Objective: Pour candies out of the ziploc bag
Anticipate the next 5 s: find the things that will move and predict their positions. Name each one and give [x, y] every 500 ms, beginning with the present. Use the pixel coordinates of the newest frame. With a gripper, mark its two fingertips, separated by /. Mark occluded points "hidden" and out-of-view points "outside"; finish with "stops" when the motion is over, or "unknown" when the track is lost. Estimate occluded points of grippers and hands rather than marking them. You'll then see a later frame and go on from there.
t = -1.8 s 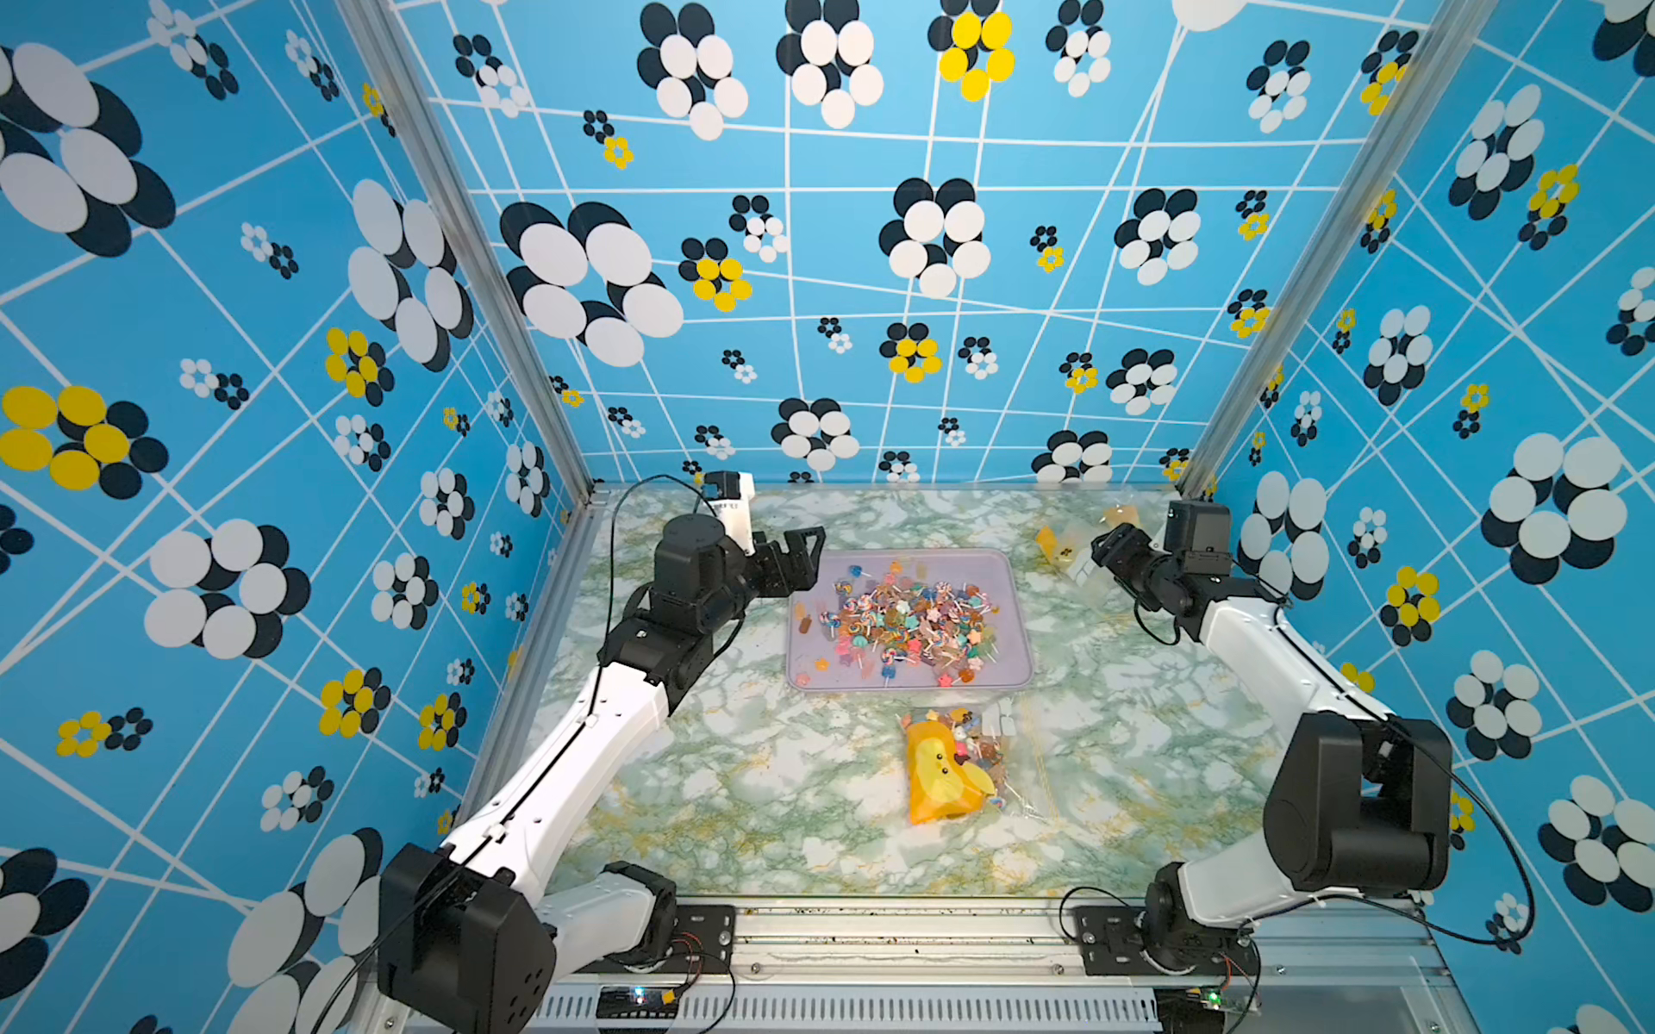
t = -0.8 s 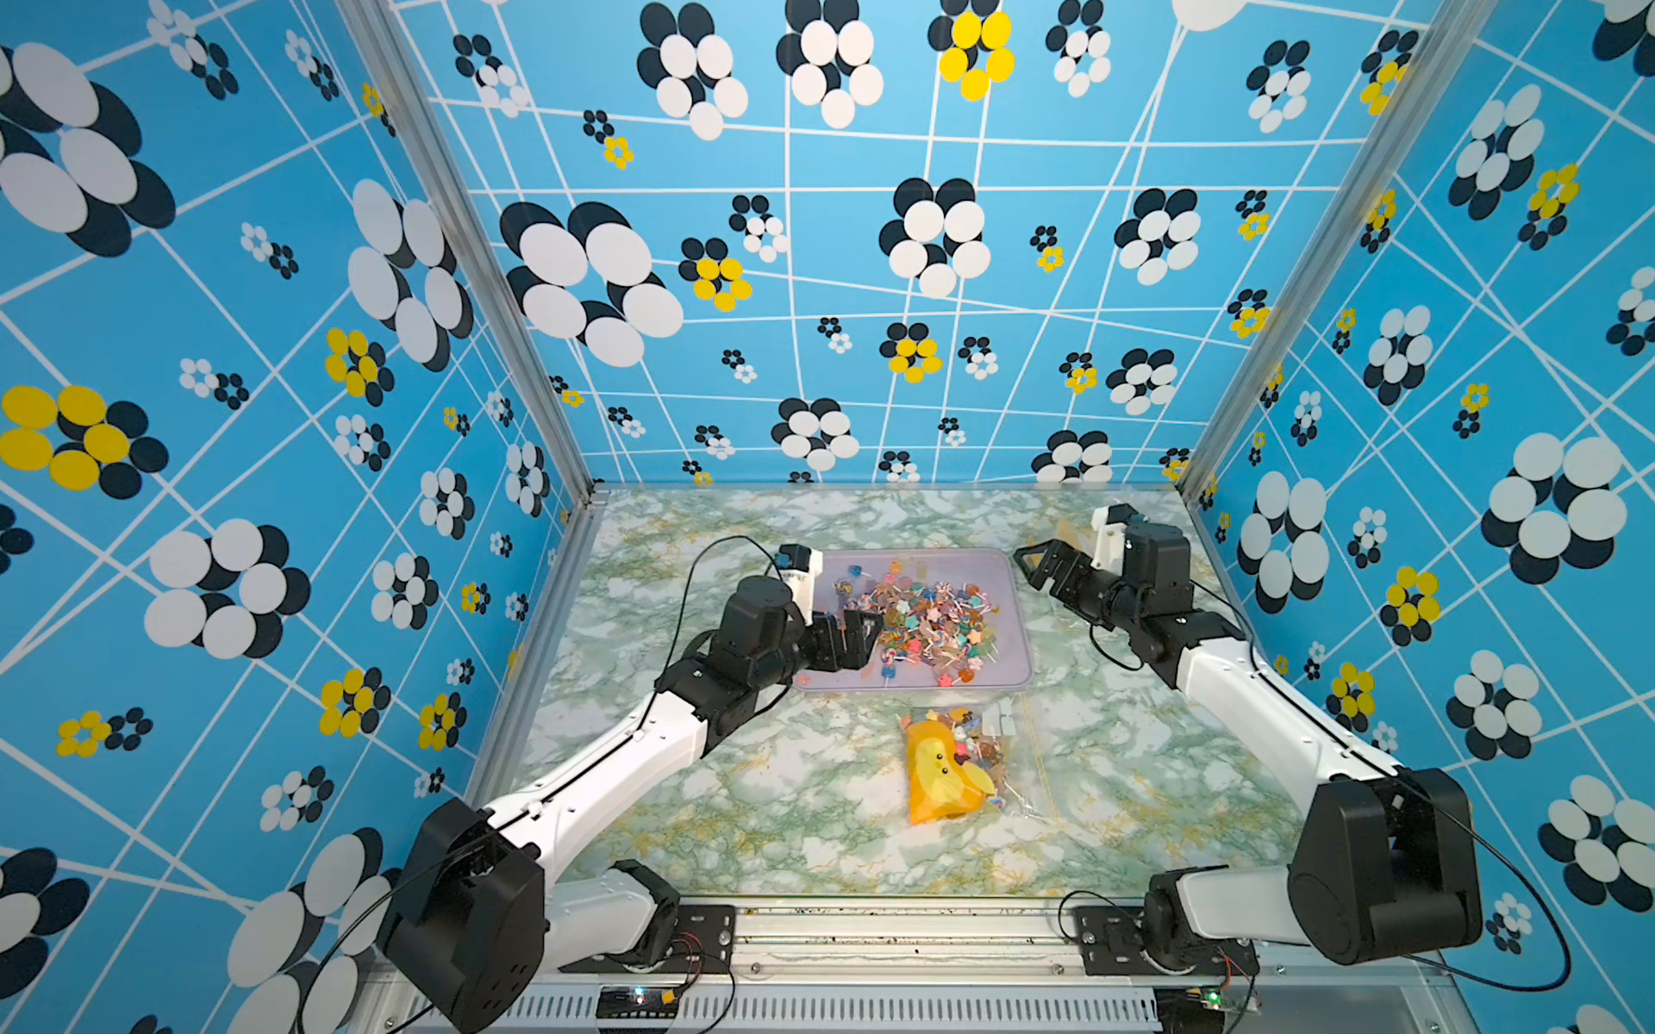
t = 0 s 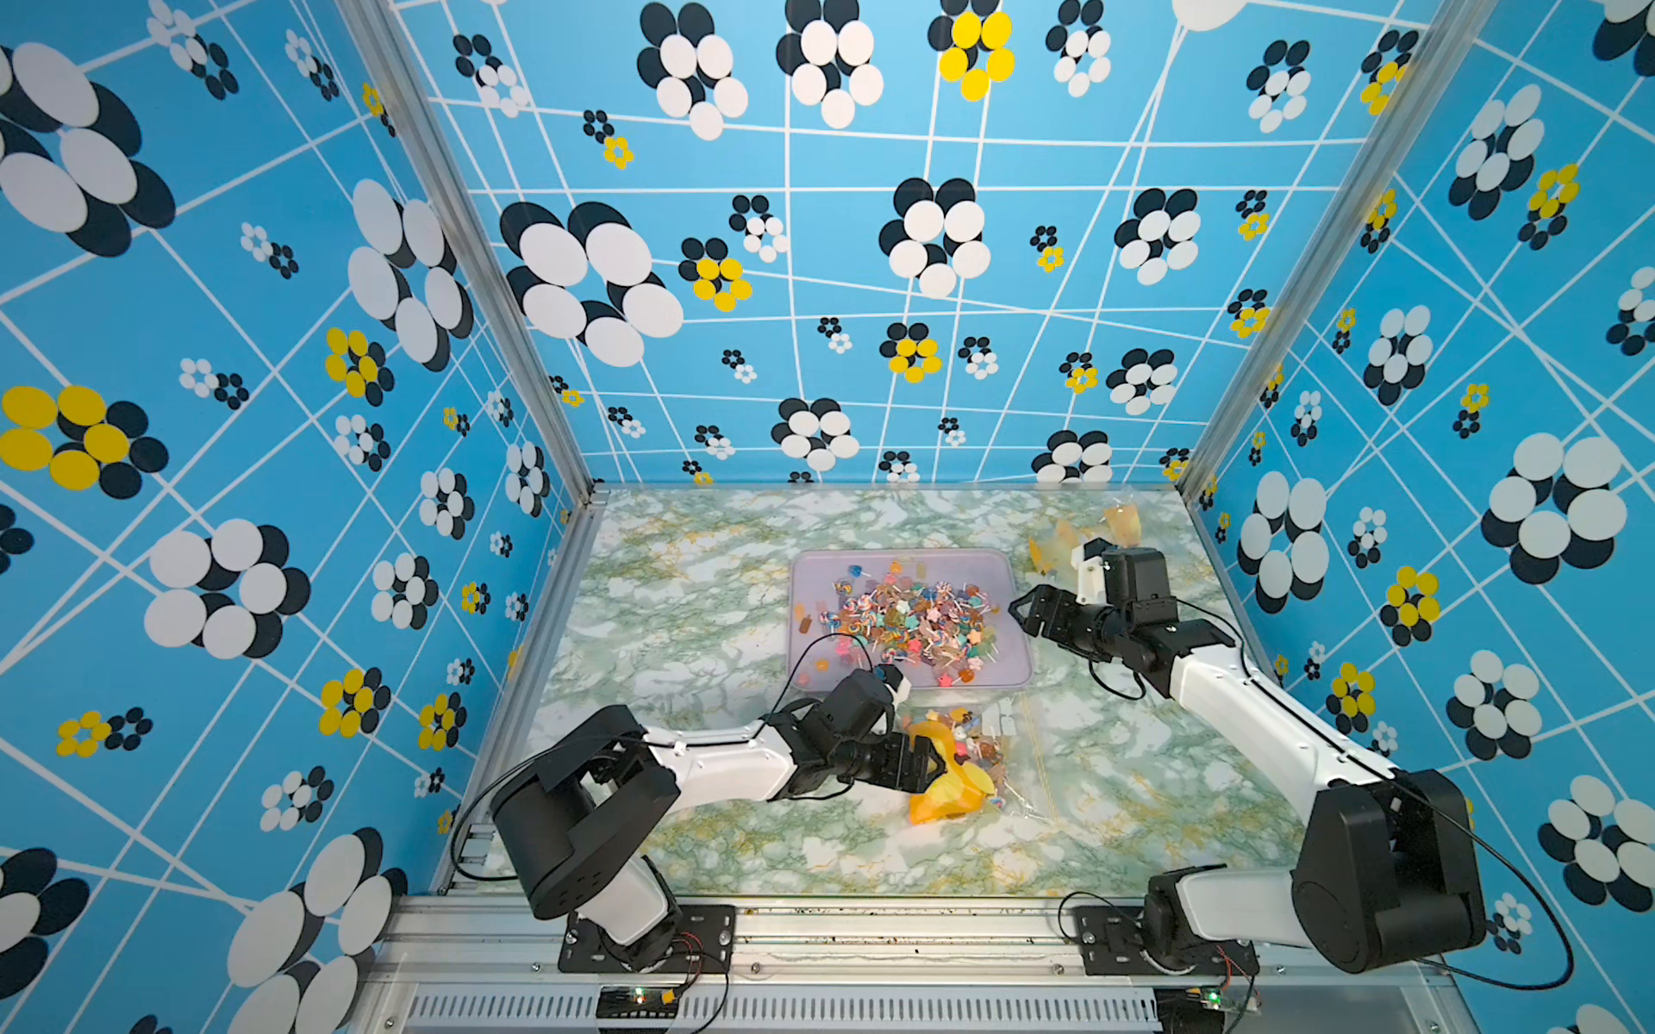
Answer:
ziploc bag of candies with yellow duck print: [962, 763] [962, 763] [937, 749] [923, 742] stops
robot's left gripper: [895, 755]/[943, 765] [917, 760]/[941, 762] [900, 741]/[909, 740] [851, 717]/[877, 717] [865, 676]/[897, 681] [890, 678]/[922, 684] [903, 677]/[935, 683] [912, 675]/[943, 682] [926, 684]/[956, 691] [947, 696]/[976, 703] [957, 698]/[985, 705]
robot's right gripper: [1012, 608]/[1052, 626] [1014, 609]/[1050, 625] [1013, 612]/[1048, 628] [1011, 624]/[1035, 634] [1026, 682]/[1043, 689] [1006, 723]/[1024, 728] [978, 727]/[994, 731] [971, 706]/[988, 709] [1027, 710]/[1046, 715] [993, 731]/[1009, 736] [977, 724]/[992, 728]

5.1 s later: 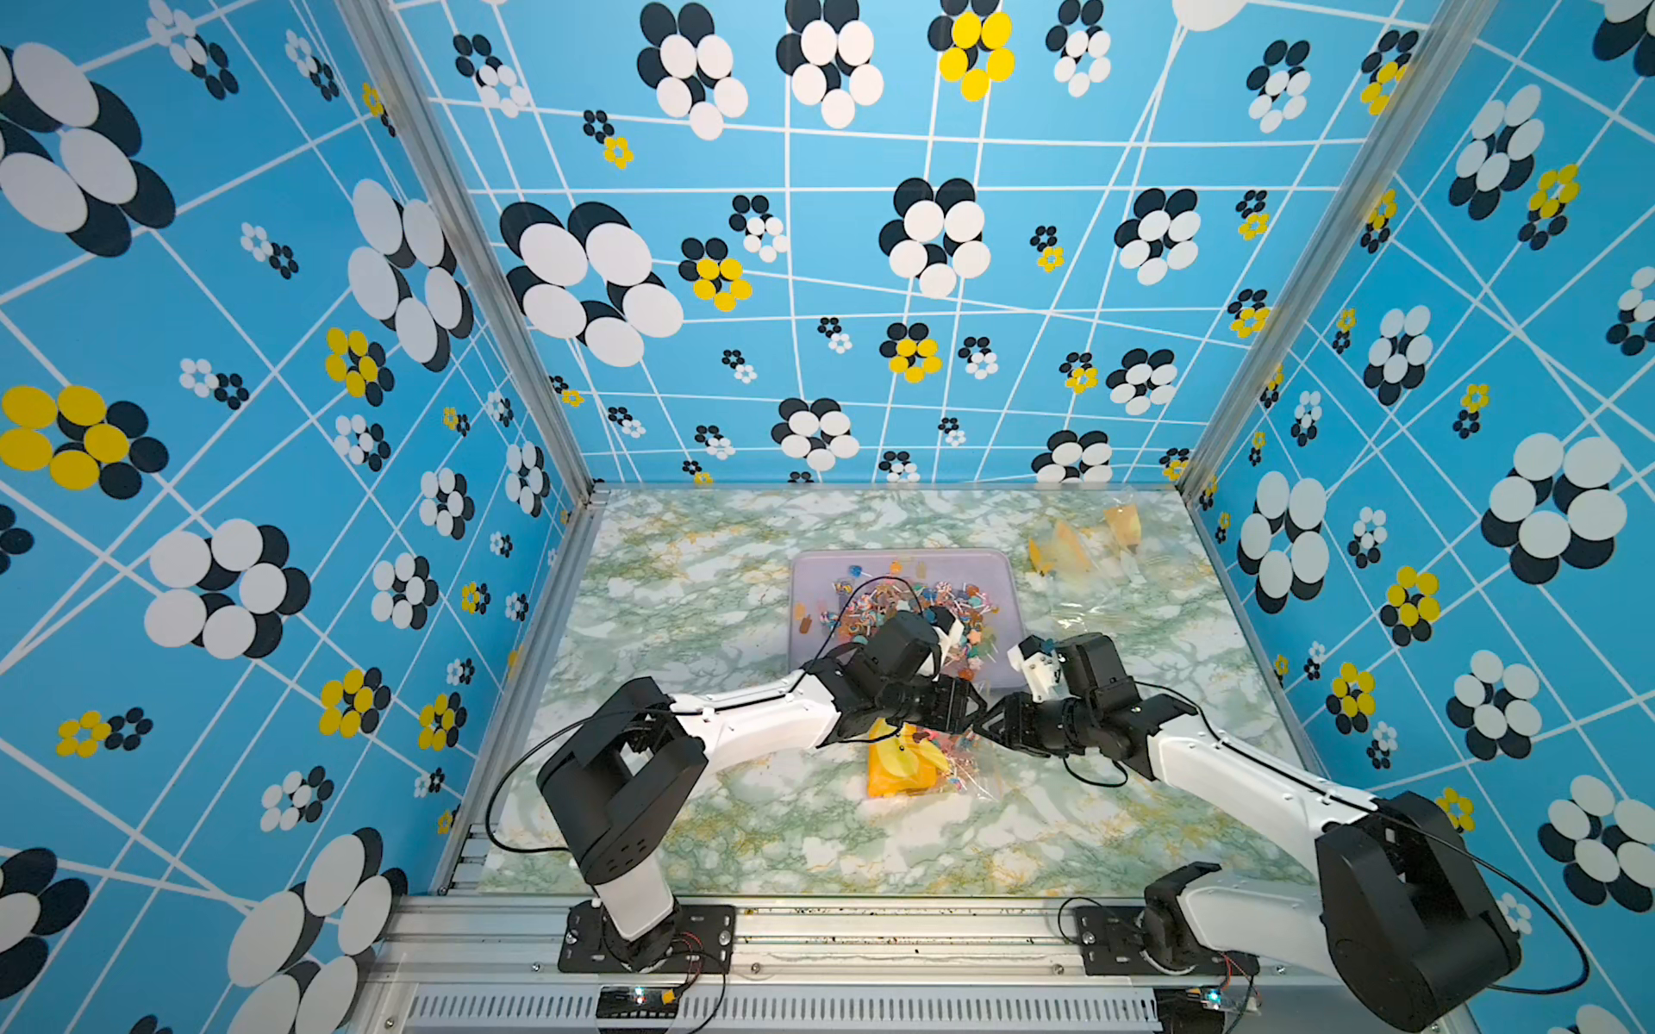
robot's left gripper: [957, 699]/[985, 706] [958, 700]/[986, 706] [961, 702]/[989, 708] [972, 710]/[995, 715] [977, 712]/[995, 716] [977, 716]/[995, 720] [983, 710]/[1003, 714] stops
robot's right gripper: [975, 728]/[989, 732] [1001, 715]/[1016, 719] [1030, 729]/[1043, 734] [985, 722]/[997, 726] [989, 728]/[1001, 732] [995, 731]/[1007, 736] stops

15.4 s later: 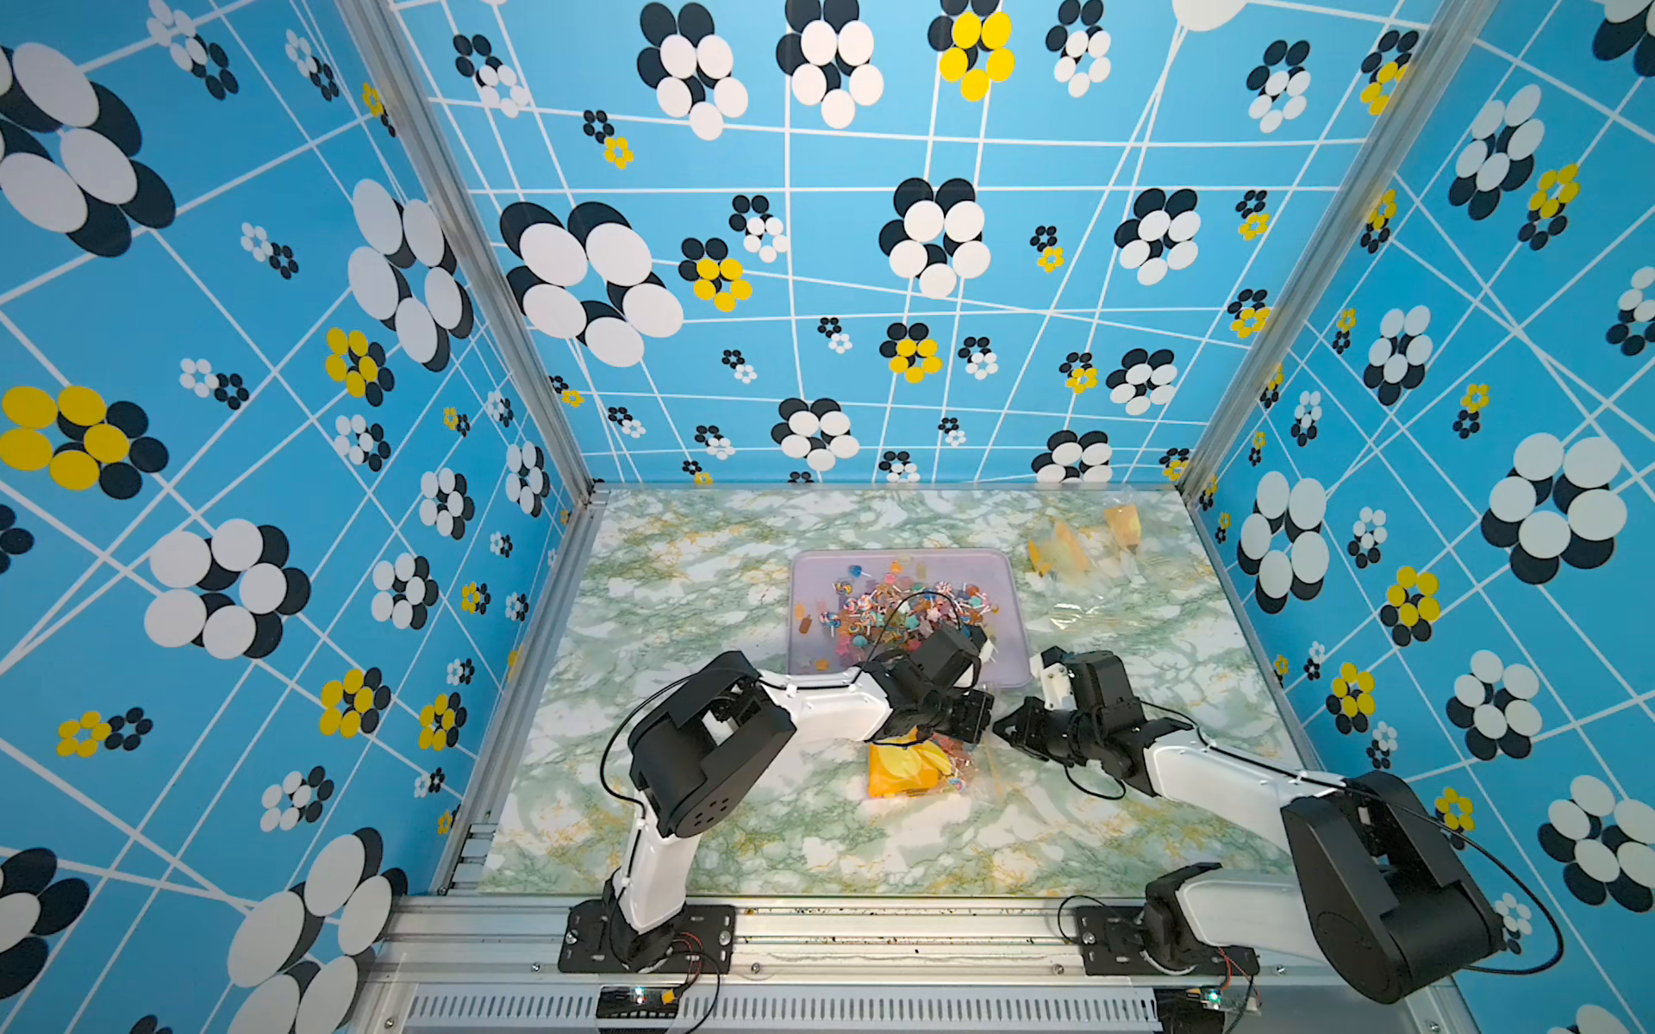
robot's left gripper: [989, 718]/[989, 718] [981, 718]/[982, 718] [980, 717]/[980, 718] [984, 716]/[984, 716] [984, 715]/[985, 715] [980, 713]/[981, 713] [983, 698]/[988, 701] [985, 701]/[1003, 710] [978, 710]/[991, 716] [977, 709]/[977, 709] [931, 676]/[931, 676]
robot's right gripper: [995, 728]/[995, 729] [1001, 735]/[1001, 736] [998, 728]/[1008, 732] [988, 720]/[997, 725] [989, 723]/[990, 724] [997, 716]/[997, 716] [999, 713]/[1000, 713] [994, 701]/[994, 702] [990, 699]/[990, 699] [992, 697]/[993, 698] [1005, 695]/[1005, 695]

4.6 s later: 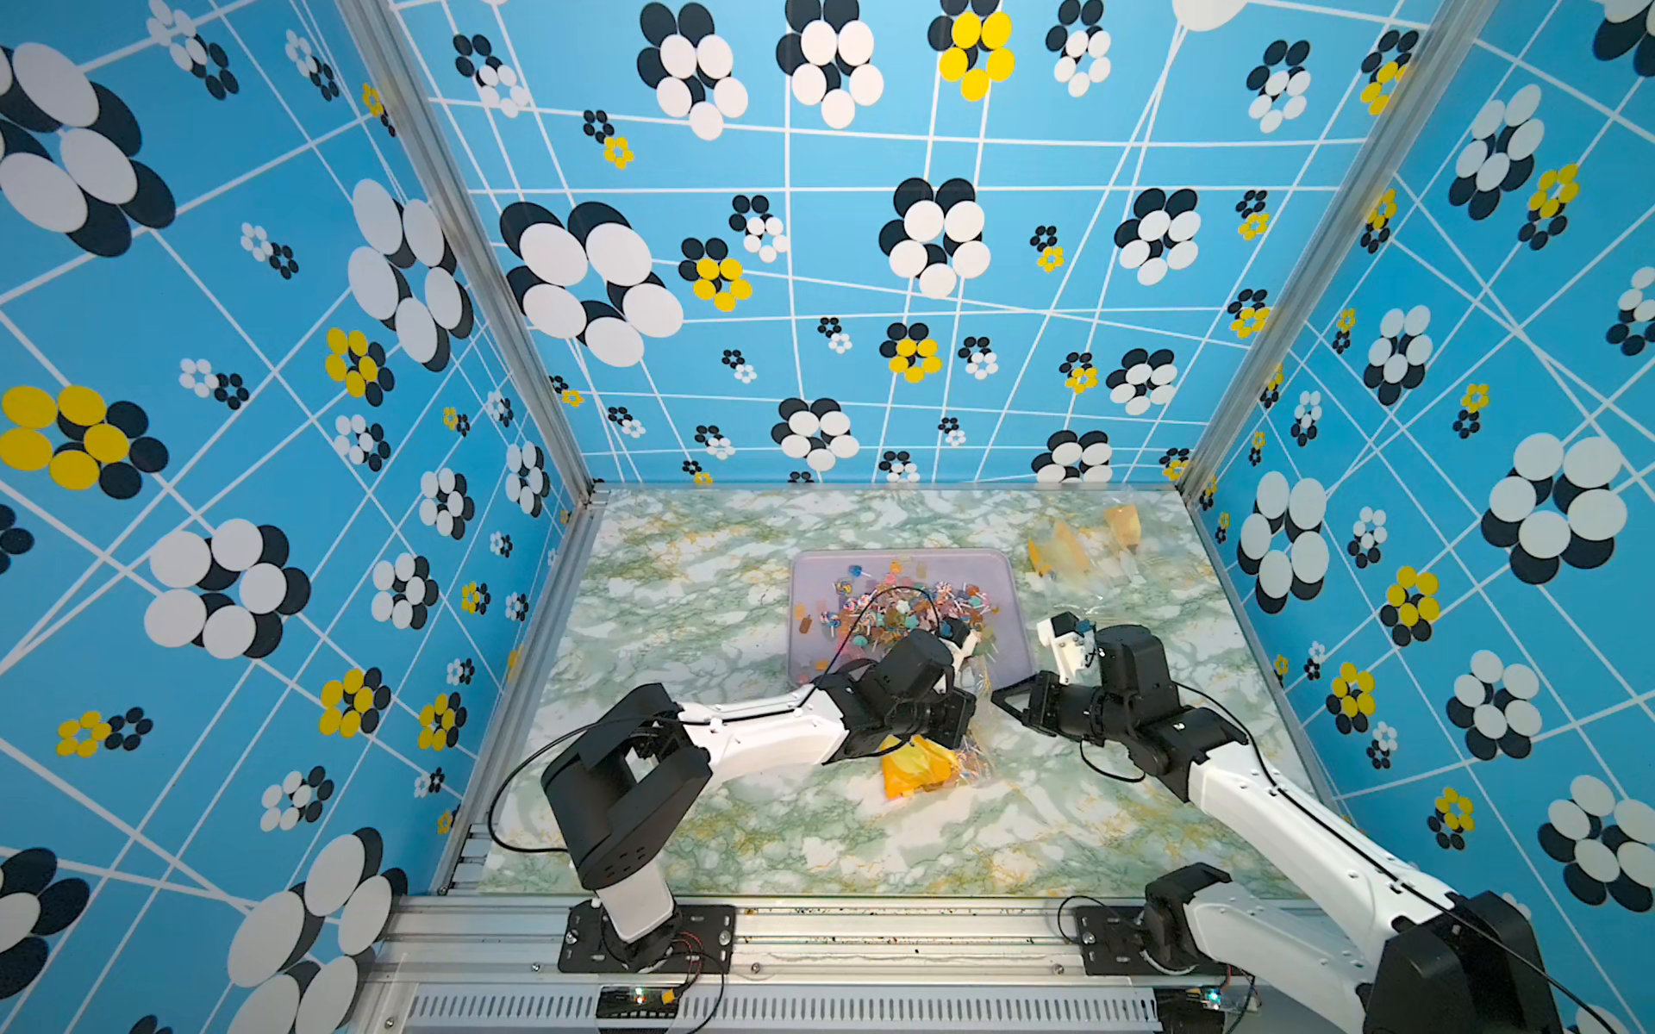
ziploc bag of candies with yellow duck print: [936, 744] [934, 738] [945, 741] [953, 742] [954, 742] [952, 742] [945, 742] [947, 728] [960, 685] [961, 637] [953, 619]
robot's left gripper: [973, 707]/[973, 707] [927, 673]/[927, 673] [935, 670]/[943, 674] [900, 654]/[926, 664] [879, 673]/[909, 680] [881, 678]/[910, 684] [876, 682]/[906, 687] [862, 689]/[894, 690] [862, 683]/[892, 678] [879, 668]/[899, 656] [890, 658]/[905, 648]
robot's right gripper: [994, 697]/[994, 697] [1006, 697]/[1007, 697] [1007, 697]/[1019, 699] [1014, 688]/[1046, 693] [1001, 710]/[1035, 718] [993, 712]/[994, 713] [984, 694]/[984, 694] [978, 686]/[979, 686] [977, 654]/[977, 654] [965, 587]/[966, 587] [955, 561]/[956, 561]

